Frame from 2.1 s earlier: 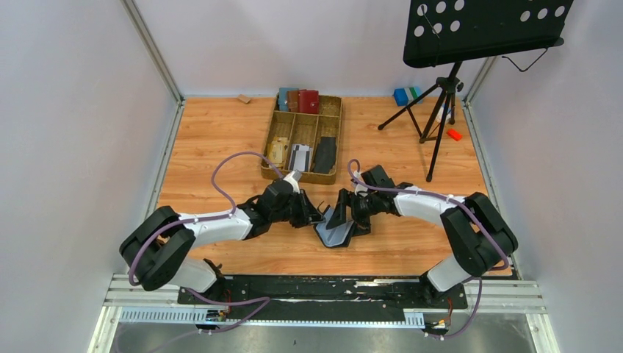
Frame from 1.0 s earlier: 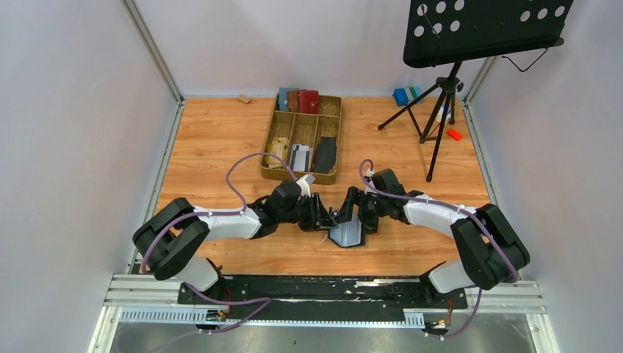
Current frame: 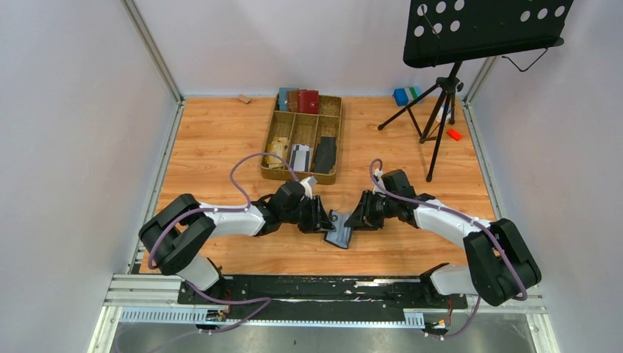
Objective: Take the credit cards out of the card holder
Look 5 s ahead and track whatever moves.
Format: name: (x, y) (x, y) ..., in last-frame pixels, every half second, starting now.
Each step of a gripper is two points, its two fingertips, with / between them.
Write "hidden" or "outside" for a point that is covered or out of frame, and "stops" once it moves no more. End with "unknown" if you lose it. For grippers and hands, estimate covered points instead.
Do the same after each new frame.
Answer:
black card holder with clear sleeves: (339, 229) (347, 231) (353, 233) (351, 232) (348, 232) (346, 232) (347, 233) (348, 234) (346, 232) (351, 225) (345, 214)
robot's left gripper: (329, 231)/(336, 229) (333, 228)/(337, 227) (338, 229)/(341, 229) (341, 230)/(343, 230) (341, 230)/(342, 230) (332, 233)/(344, 231) (340, 238)/(352, 236) (339, 241)/(345, 240) (340, 240)/(345, 238) (322, 223)/(332, 221) (313, 218)/(326, 215)
robot's right gripper: (346, 225)/(349, 227) (347, 226)/(354, 230) (341, 226)/(353, 235) (342, 227)/(354, 236) (348, 229)/(353, 233) (351, 230)/(355, 233) (351, 233)/(356, 237) (355, 234)/(359, 237) (354, 236)/(354, 236) (362, 220)/(362, 220) (358, 219)/(359, 219)

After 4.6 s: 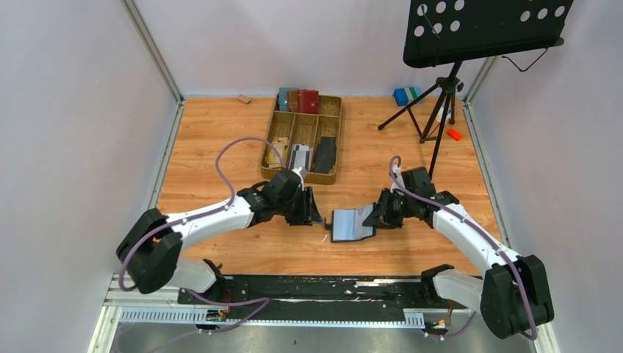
black card holder with clear sleeves: (353, 223) (342, 211) (336, 203) (335, 200) (334, 200) (333, 201) (333, 200) (330, 195) stops
robot's left gripper: (312, 222)/(323, 220) (312, 220)/(326, 217) (306, 219)/(319, 213) (322, 211)/(327, 207) (325, 203)/(325, 203) (300, 209)/(311, 202) (309, 196)/(316, 193) (332, 193)/(336, 191) (332, 193)/(336, 191) (311, 199)/(318, 195) (303, 209)/(316, 201)
robot's right gripper: (365, 224)/(365, 225) (355, 214)/(355, 214) (349, 205)/(350, 205) (348, 204)/(348, 204) (346, 201)/(348, 205) (347, 202)/(347, 203) (347, 202)/(347, 202) (345, 197)/(345, 197) (345, 195)/(345, 195) stops

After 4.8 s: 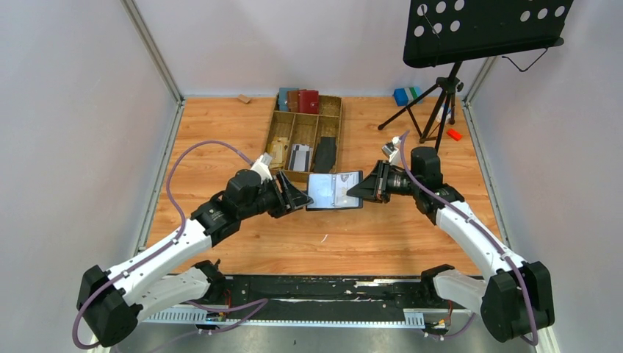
black card holder with clear sleeves: (335, 191) (332, 192) (329, 192) (327, 192) (326, 191) (325, 192) (326, 198) (329, 205) (331, 202) (334, 199) (337, 201)
robot's left gripper: (302, 205)/(312, 199) (310, 210)/(320, 201) (320, 196)/(321, 195) (318, 197)/(318, 197) (319, 198)/(319, 198) (323, 199)/(323, 199) (321, 205)/(321, 205) (324, 210)/(324, 210) (328, 205)/(328, 205) stops
robot's right gripper: (348, 193)/(348, 193) (346, 189)/(346, 190) (340, 195)/(340, 195) (337, 194)/(342, 197) (338, 193)/(339, 194) (338, 192)/(338, 193) (339, 202)/(339, 203) (333, 205)/(339, 210) (334, 209)/(337, 211) (331, 201)/(336, 204) (327, 196)/(338, 203)

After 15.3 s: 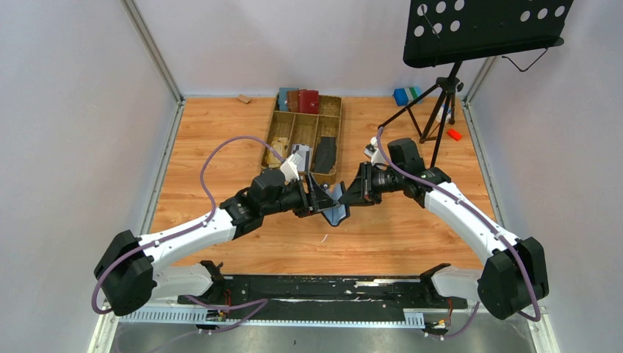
robot's left gripper: (328, 208)/(339, 203) (330, 207)/(340, 202) (331, 209)/(339, 205) (333, 209)/(337, 208) (329, 208)/(329, 208) (328, 207)/(328, 207) (325, 207)/(329, 204) (324, 208)/(327, 206) (321, 206)/(321, 206) (320, 205)/(320, 205) (326, 201)/(326, 201)
robot's right gripper: (339, 202)/(340, 203) (338, 202)/(339, 203) (338, 202)/(339, 203) (342, 201)/(342, 201) (350, 198)/(351, 198) (345, 198)/(355, 206) (350, 204)/(350, 204) (349, 202)/(349, 202) (349, 200)/(356, 205) (354, 189)/(360, 192) (335, 193)/(338, 196)

